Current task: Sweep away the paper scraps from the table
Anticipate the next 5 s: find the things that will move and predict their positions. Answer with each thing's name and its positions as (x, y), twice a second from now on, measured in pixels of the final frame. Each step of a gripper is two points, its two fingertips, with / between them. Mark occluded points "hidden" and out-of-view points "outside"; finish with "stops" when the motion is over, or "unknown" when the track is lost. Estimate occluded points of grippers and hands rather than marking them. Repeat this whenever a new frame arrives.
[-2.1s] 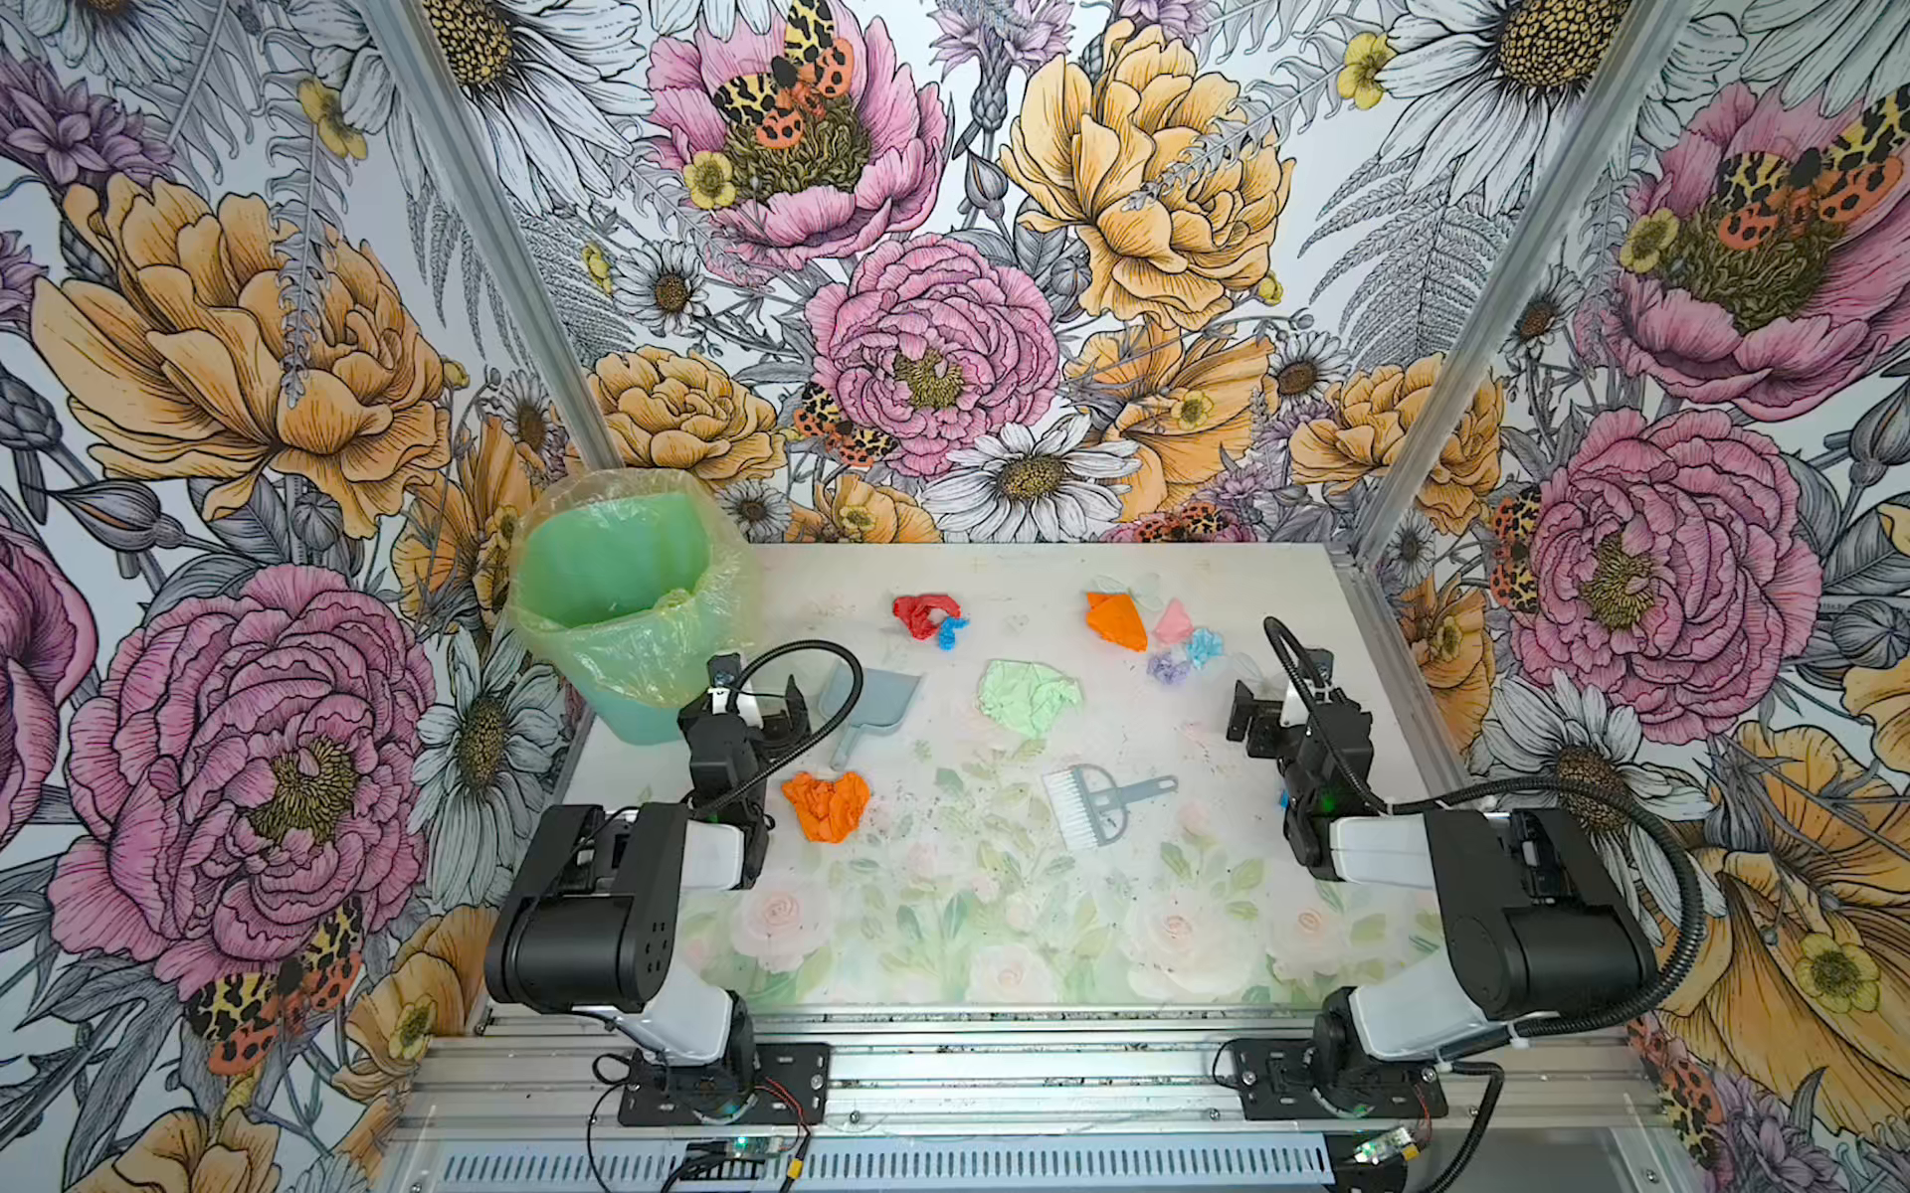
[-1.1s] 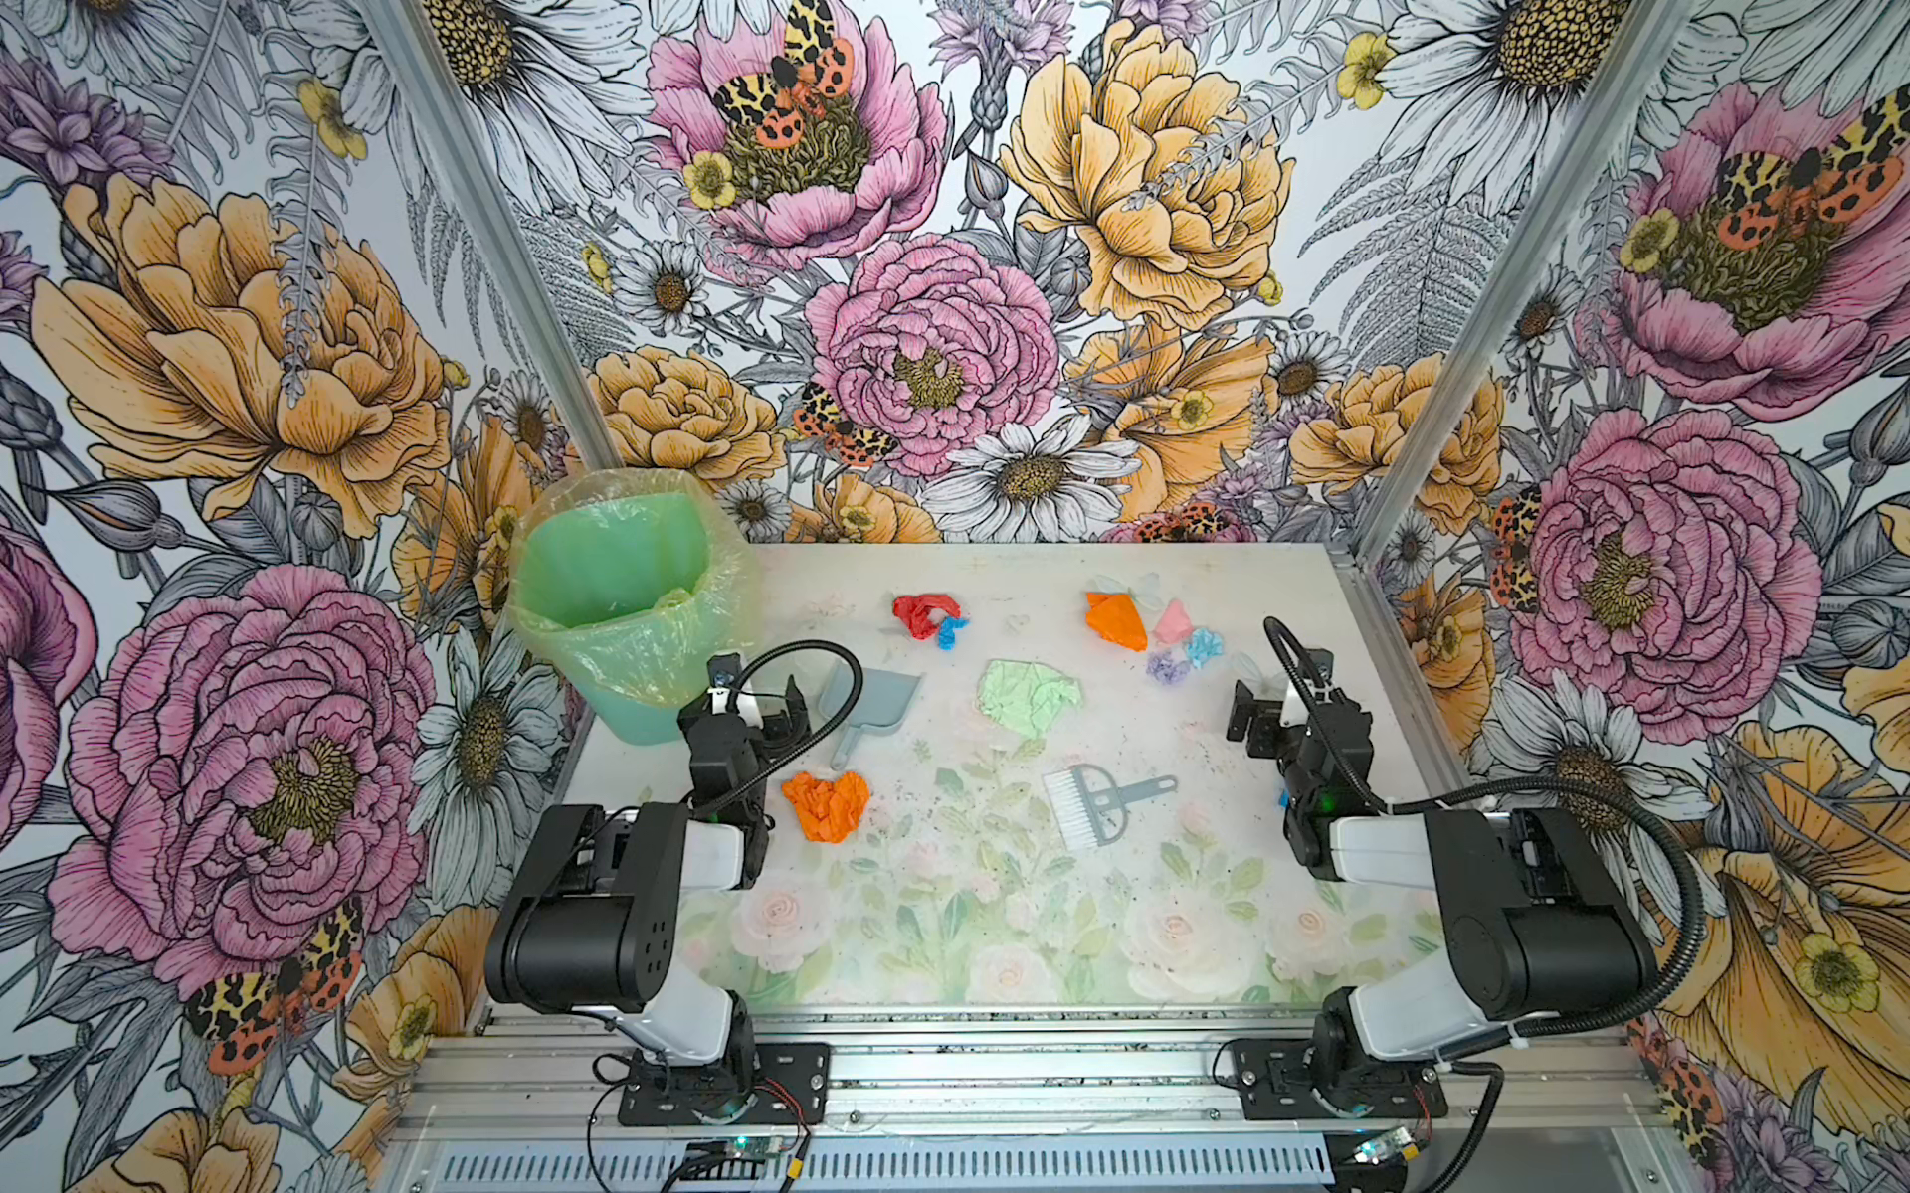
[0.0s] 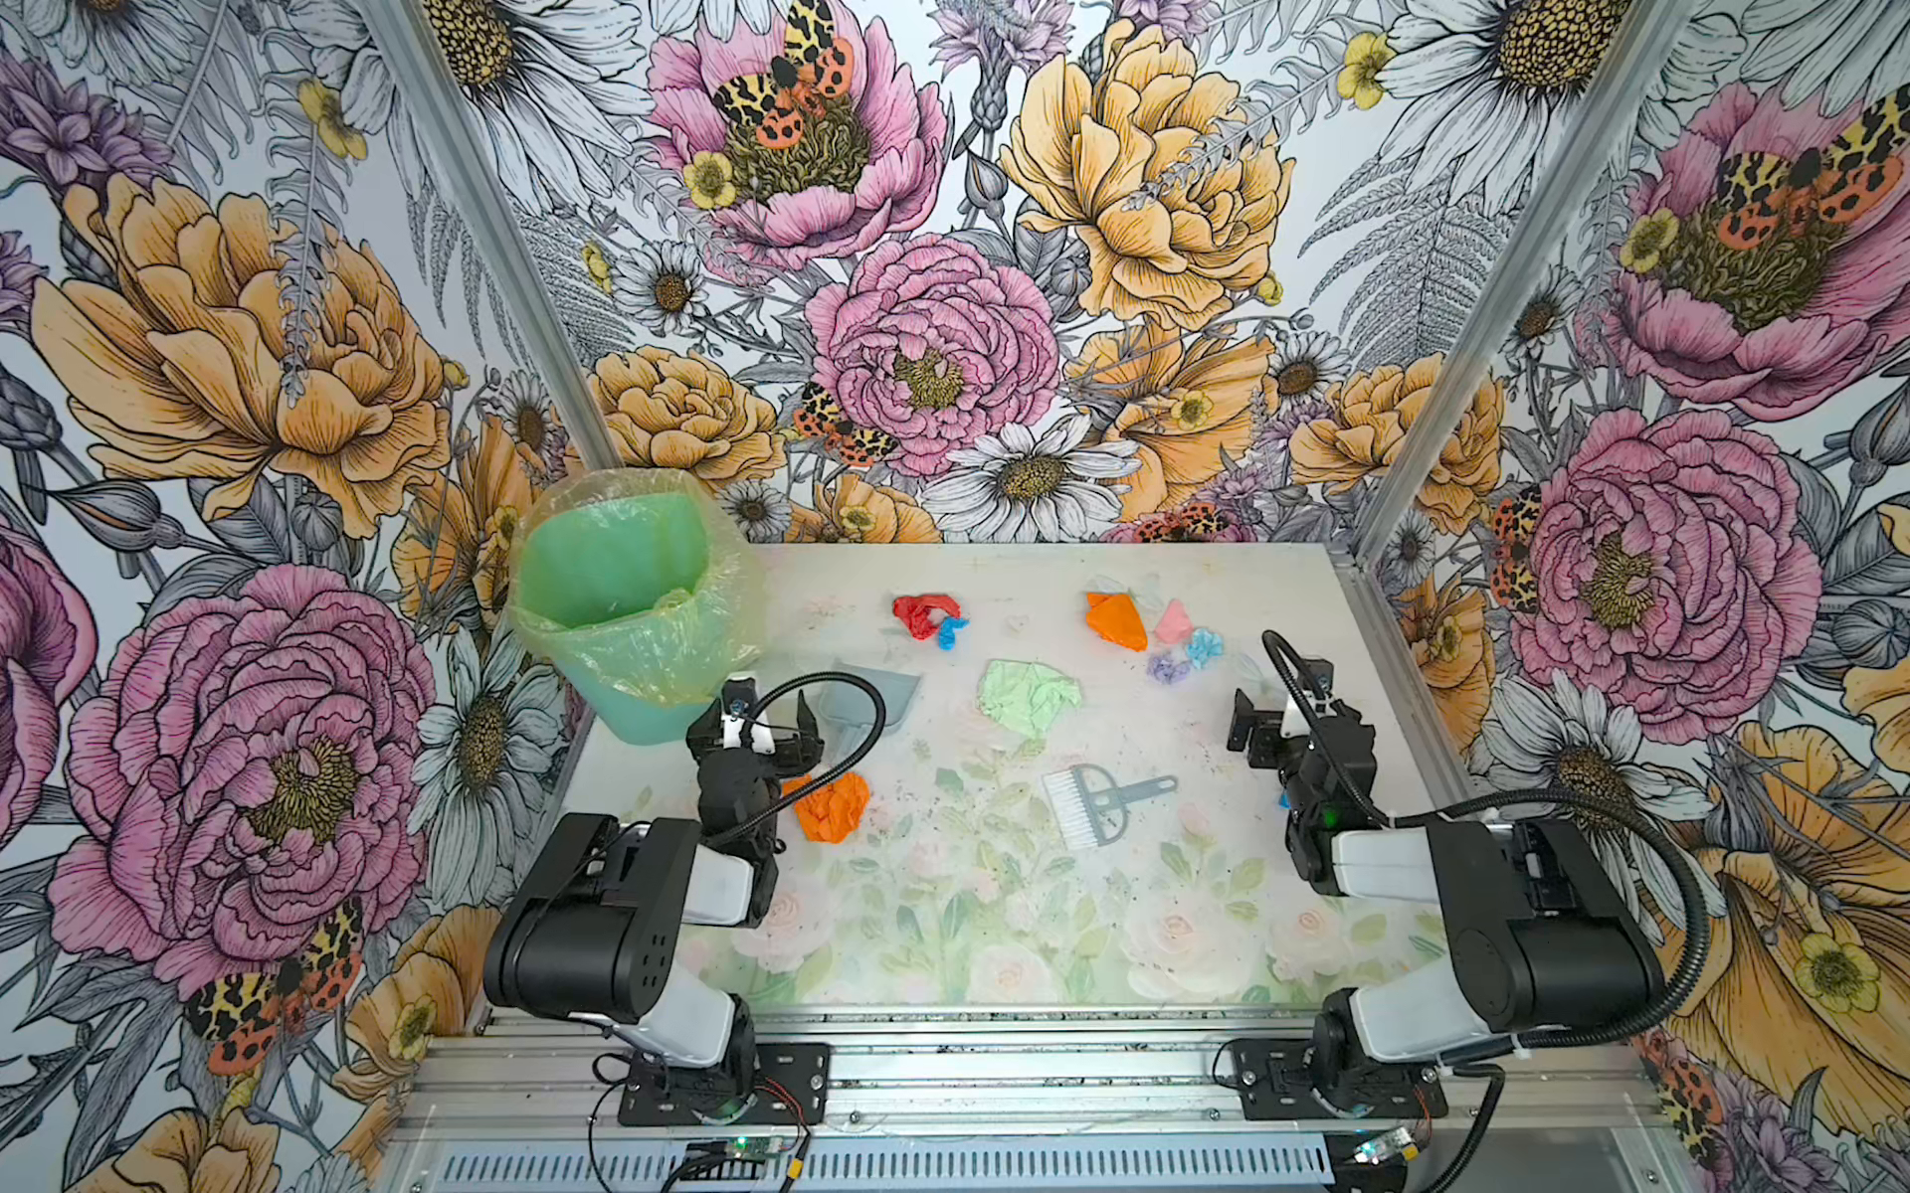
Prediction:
robot's left gripper: (724, 701)/(802, 695) (745, 659)/(829, 666) (817, 661)/(895, 684) (896, 674)/(966, 701) (977, 707)/(1041, 741) (997, 730)/(1058, 772) (950, 751)/(1013, 792) stops
robot's right gripper: (1240, 693)/(1318, 697) (1246, 669)/(1327, 671) (1208, 676)/(1285, 669) (1172, 724)/(1244, 716) (1158, 748)/(1233, 742) (1136, 783)/(1210, 766) (1114, 791)/(1186, 768) (1136, 795)/(1210, 771) (1119, 784)/(1190, 761) (1084, 779)/(1153, 754) (1101, 742)/(1173, 722)

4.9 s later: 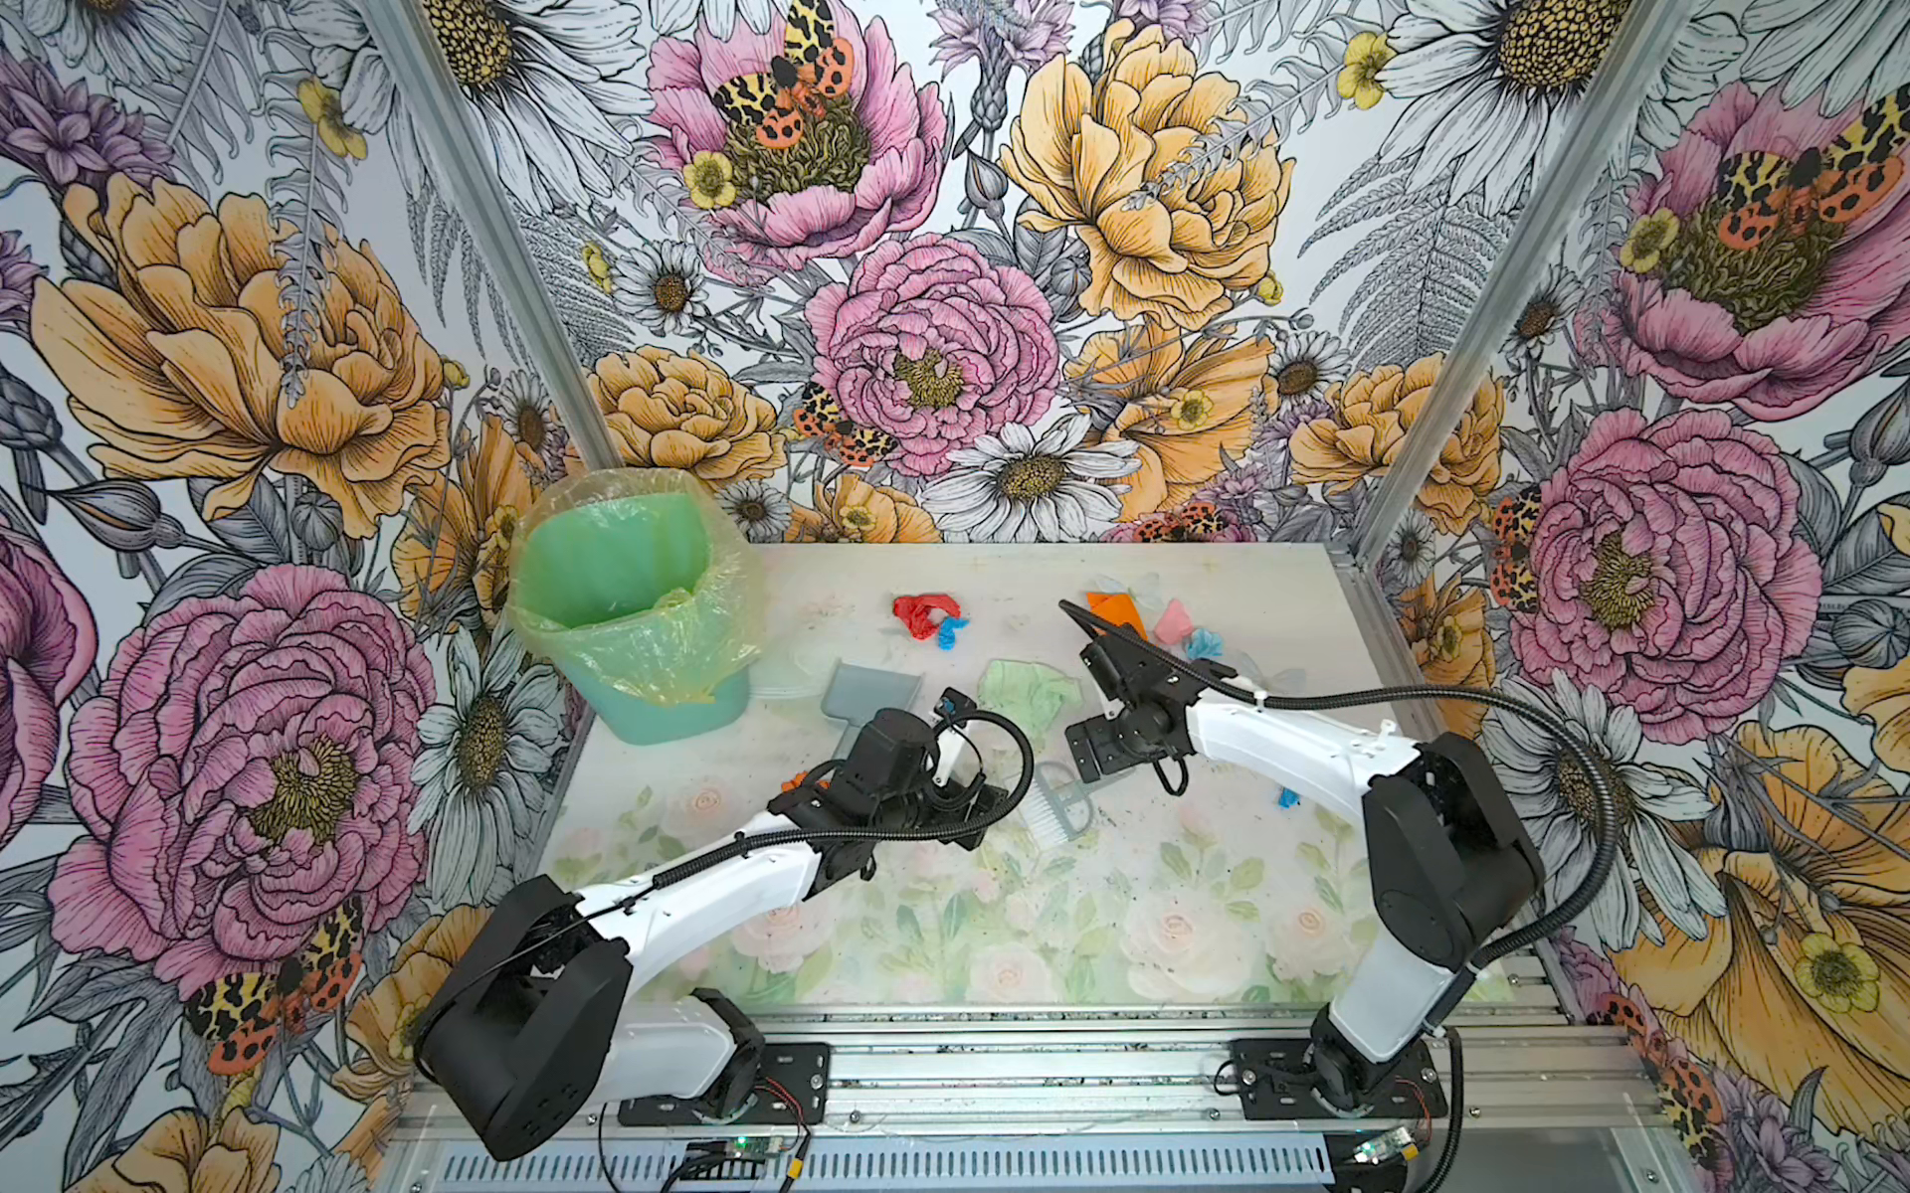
robot's left gripper: (942, 758)/(1004, 797) (995, 740)/(1051, 789) (1017, 751)/(1060, 807) (1030, 767)/(1067, 825) (1037, 767)/(1072, 822) (1045, 774)/(1068, 812) (1050, 779)/(1071, 813) (1061, 770)/(1081, 801) (1061, 776)/(1079, 805) stops
robot's right gripper: (1087, 756)/(1157, 732) (1142, 739)/(1216, 727) (1148, 750)/(1221, 739) (1157, 750)/(1230, 740) (1161, 749)/(1233, 739) (1172, 742)/(1245, 734) (1178, 743)/(1252, 737) stops

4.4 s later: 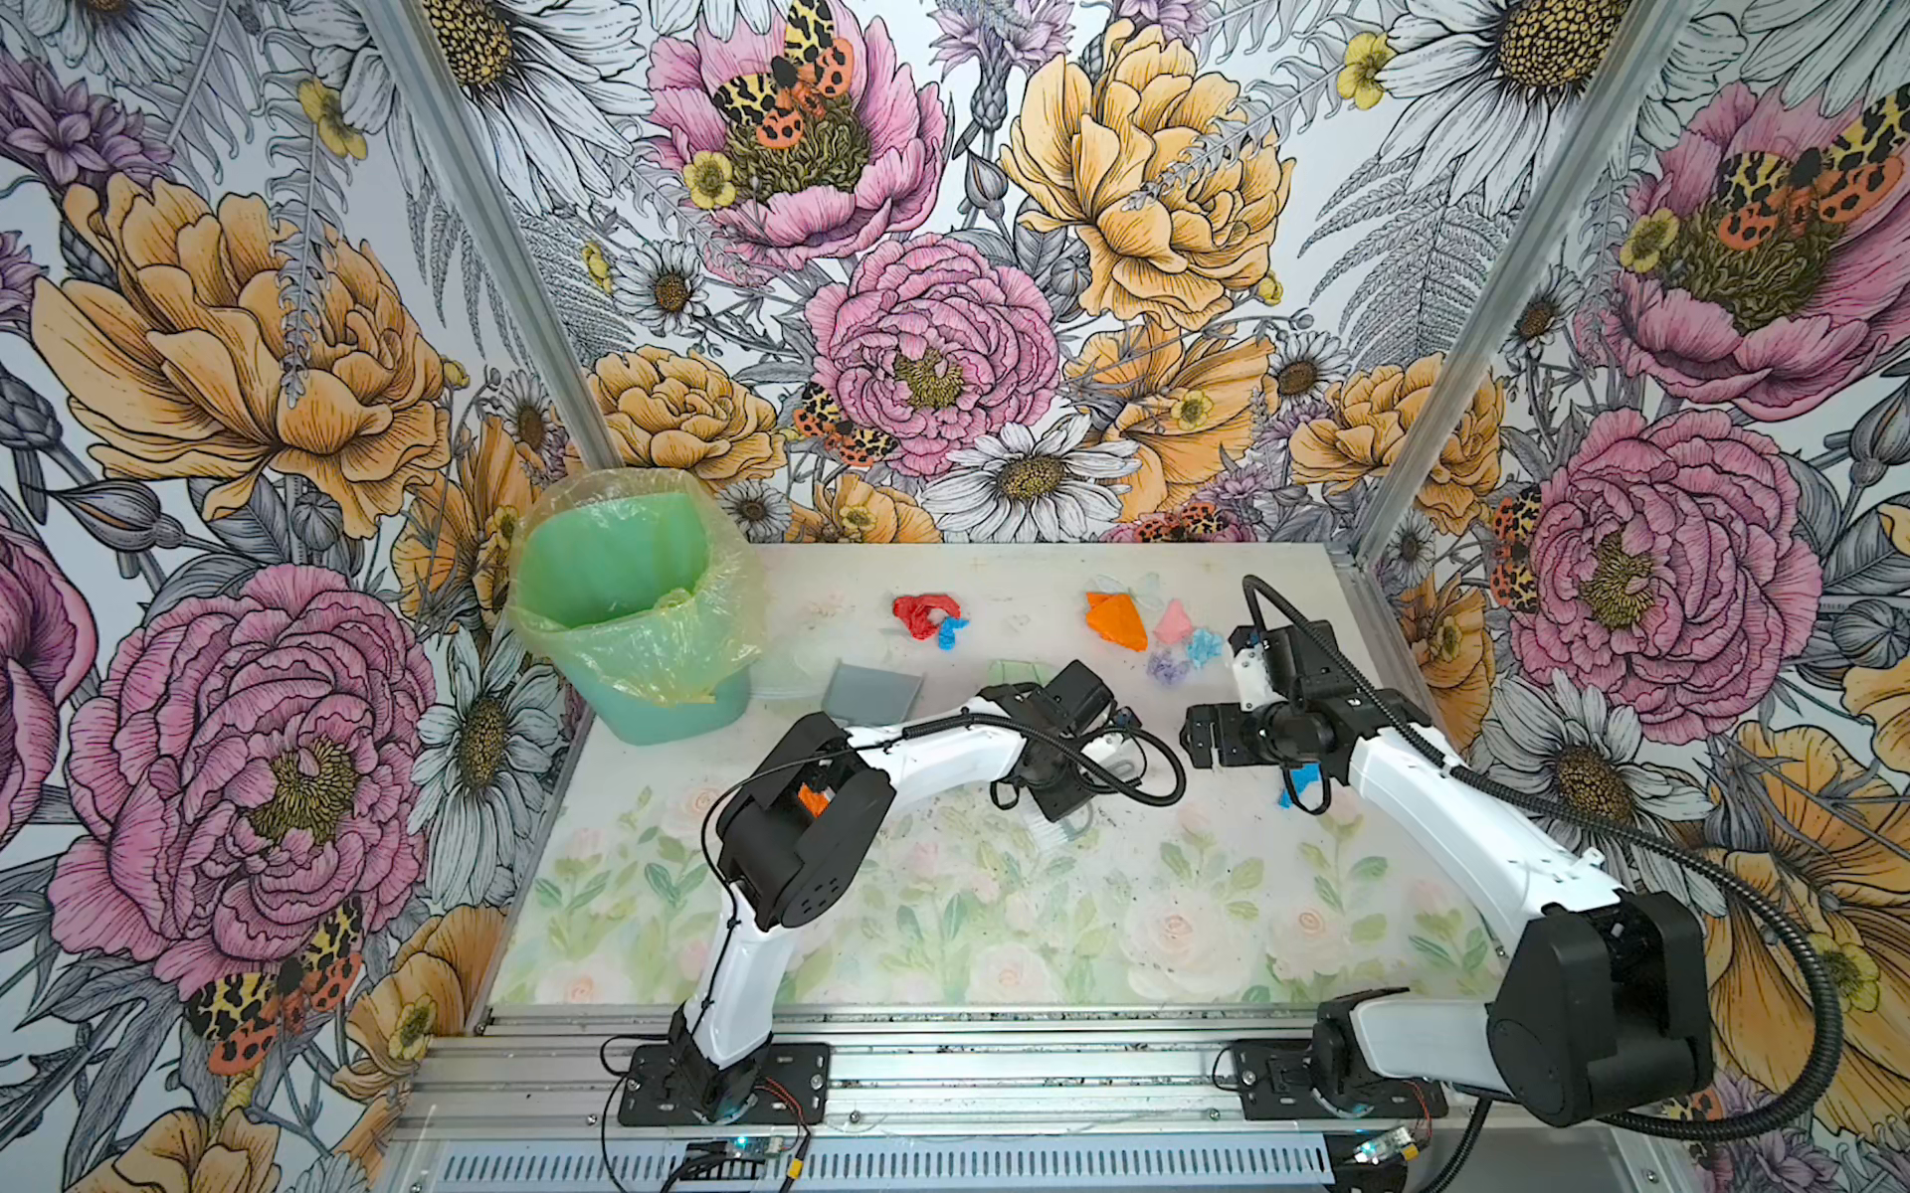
robot's left gripper: (1061, 778)/(1079, 807) (1061, 785)/(1078, 812) (1062, 789)/(1079, 816) (1063, 790)/(1080, 816) (1071, 792)/(1085, 814) (1074, 796)/(1084, 812) (1068, 796)/(1077, 811) (1048, 791)/(1057, 807) (1027, 786)/(1035, 801) (1048, 782)/(1055, 798) (1055, 777)/(1060, 792)
robot's right gripper: (1185, 739)/(1260, 735) (1186, 741)/(1261, 737) (1186, 741)/(1261, 738) (1186, 744)/(1261, 740) (1187, 742)/(1261, 738) (1186, 742)/(1260, 738) (1181, 743)/(1254, 739) (1173, 746)/(1243, 741) (1157, 754)/(1217, 737) (1127, 753)/(1165, 719) (1110, 741)/(1138, 702)

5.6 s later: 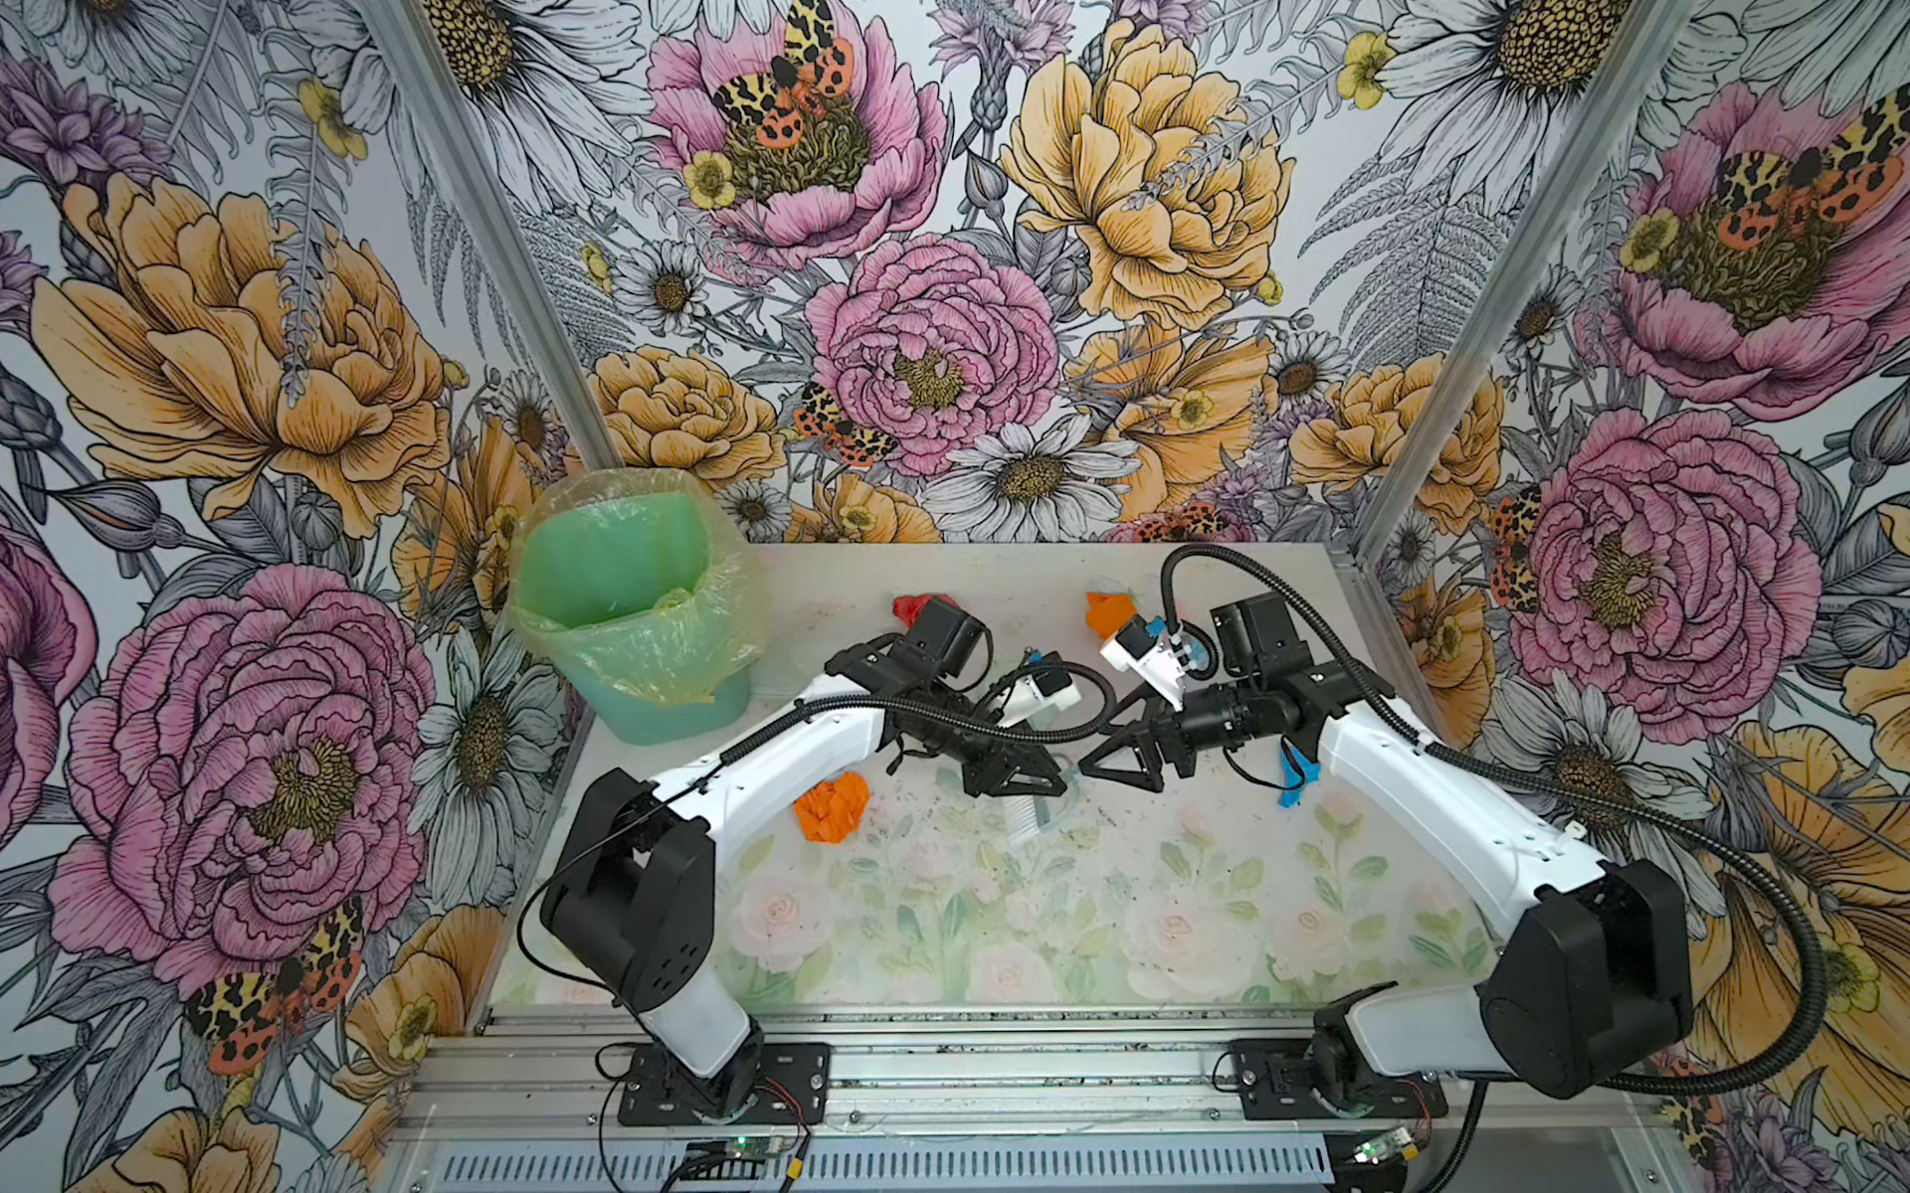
robot's right gripper: (1081, 769)/(1097, 730) (1070, 777)/(1079, 740) (1069, 778)/(1075, 743) (1070, 780)/(1076, 746) (1069, 779)/(1074, 749) stops

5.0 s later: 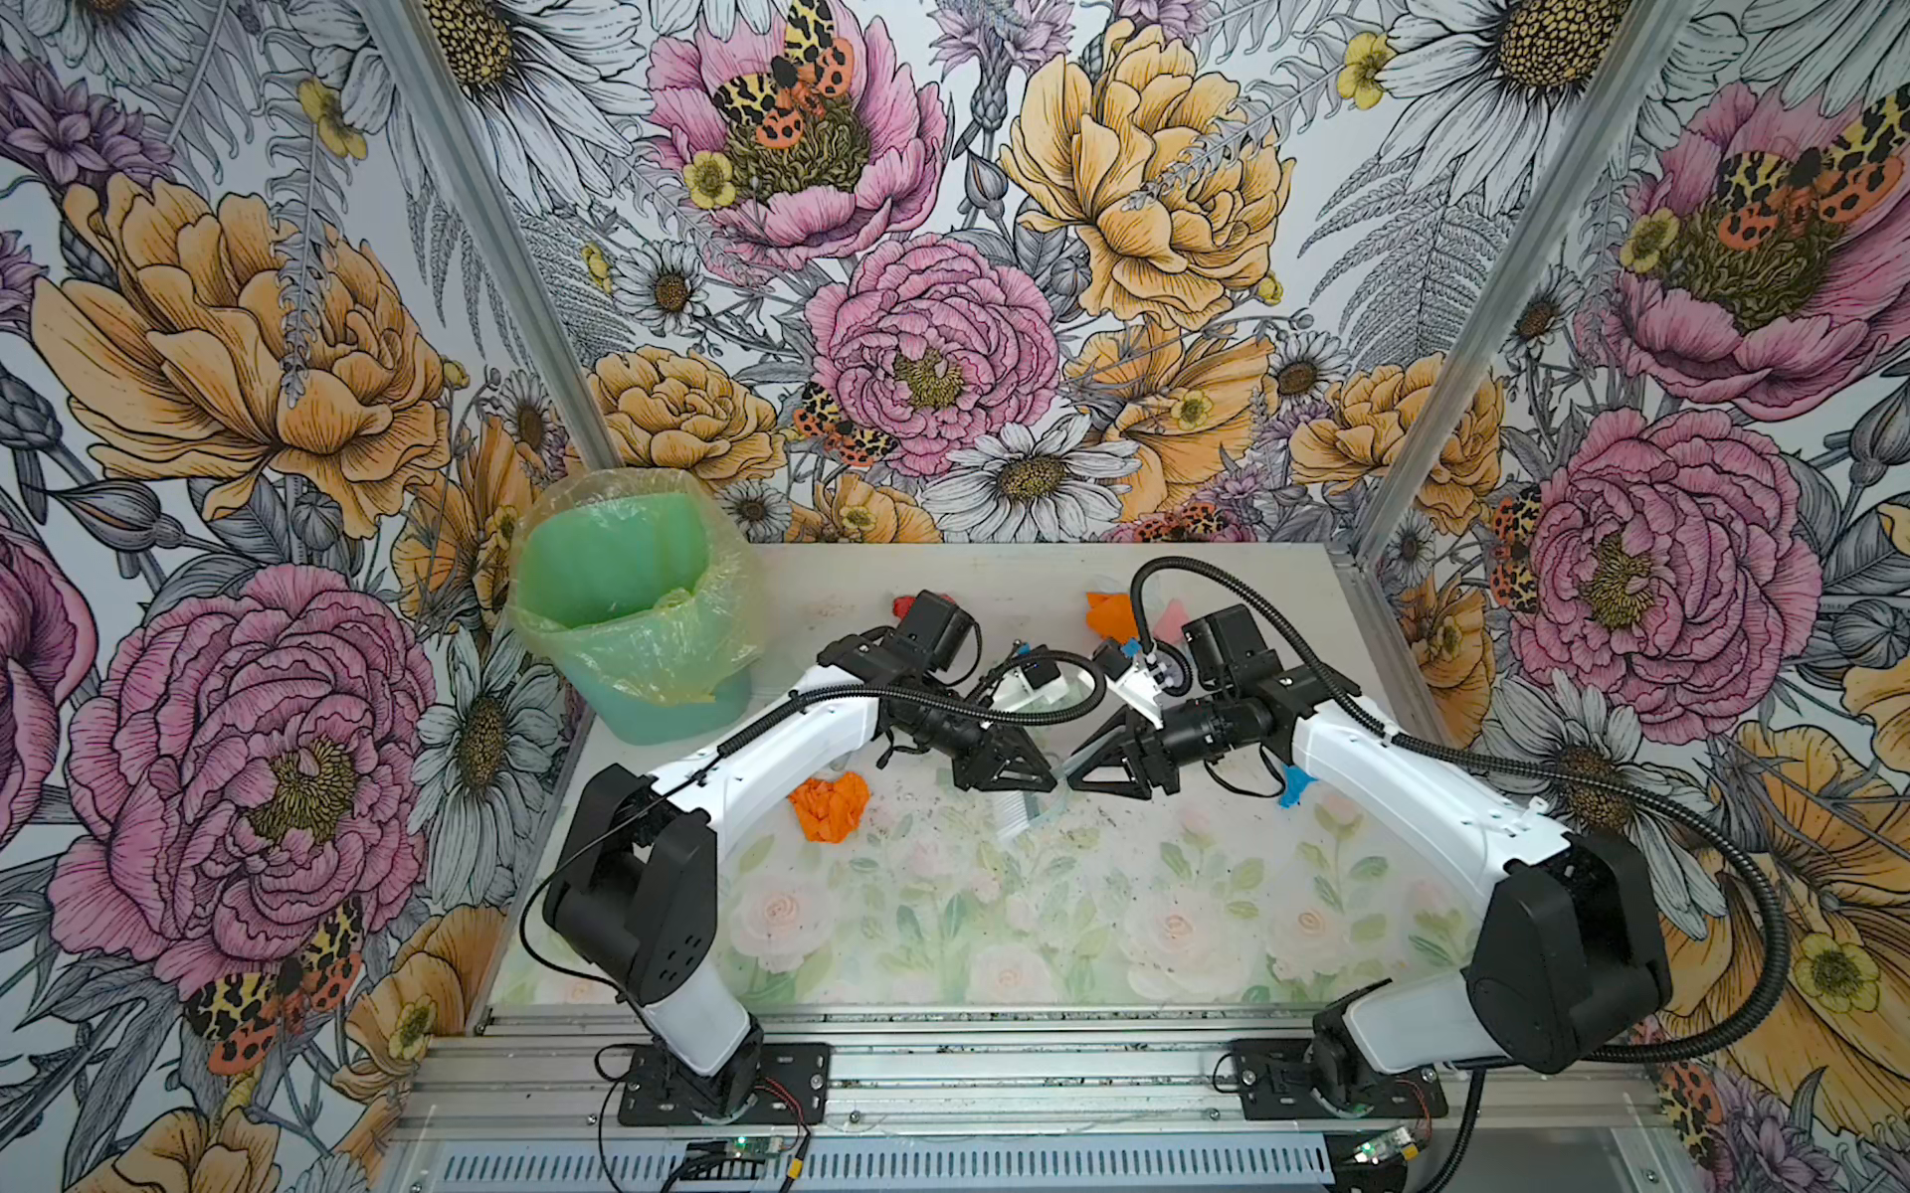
grey-blue hand brush: (1045, 793) (1045, 793) (1045, 793) (1045, 791) (1047, 788) (1050, 781) (1054, 775) (1056, 770) (1068, 751) (1066, 723) (1062, 706)
robot's left gripper: (1048, 773)/(1052, 785) (1049, 772)/(1052, 785) (1049, 772)/(1052, 785) (1049, 773)/(1052, 786) (1048, 771)/(1052, 785) (1047, 765)/(1052, 780) (1033, 754)/(1040, 772) (976, 732)/(992, 752) (901, 715)/(939, 734) (855, 740)/(911, 745) (814, 749)/(886, 741)
robot's right gripper: (1070, 785)/(1075, 762) (1069, 778)/(1074, 755) (1069, 774)/(1074, 755) (1072, 770)/(1075, 756) (1072, 767)/(1074, 759) (1076, 761)/(1078, 753) (1079, 760)/(1081, 752) (1084, 755)/(1087, 748) (1093, 744)/(1099, 738) (1090, 707)/(1097, 701) (1085, 701)/(1094, 696)

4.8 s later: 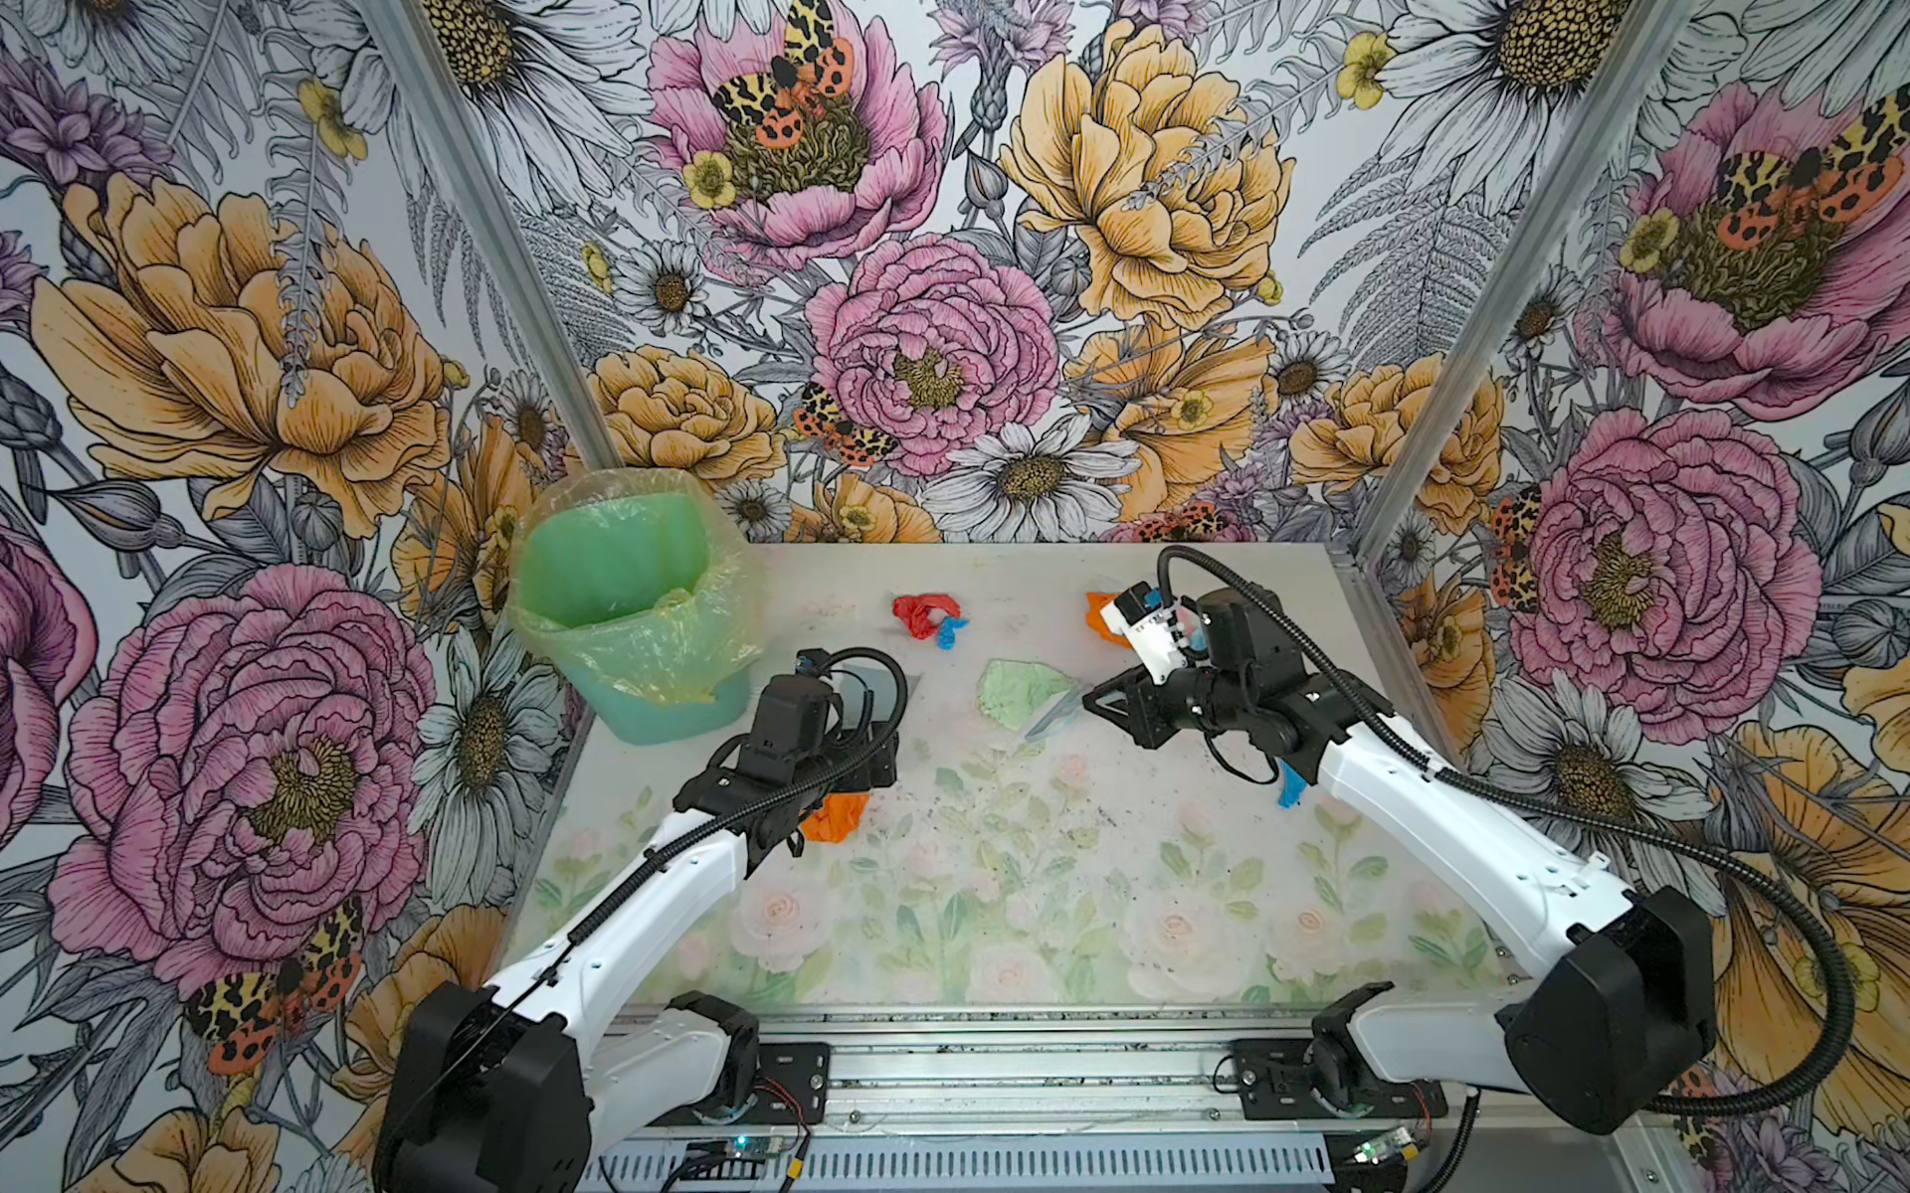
robot's left gripper: (823, 743)/(894, 739) (815, 760)/(885, 749) (815, 755)/(885, 750) (821, 745)/(884, 743) (828, 746)/(884, 744) (832, 747)/(885, 747) (841, 741)/(889, 741) (856, 742)/(887, 742) (856, 742)/(880, 742) (861, 742)/(876, 742) (866, 727)/(880, 727)

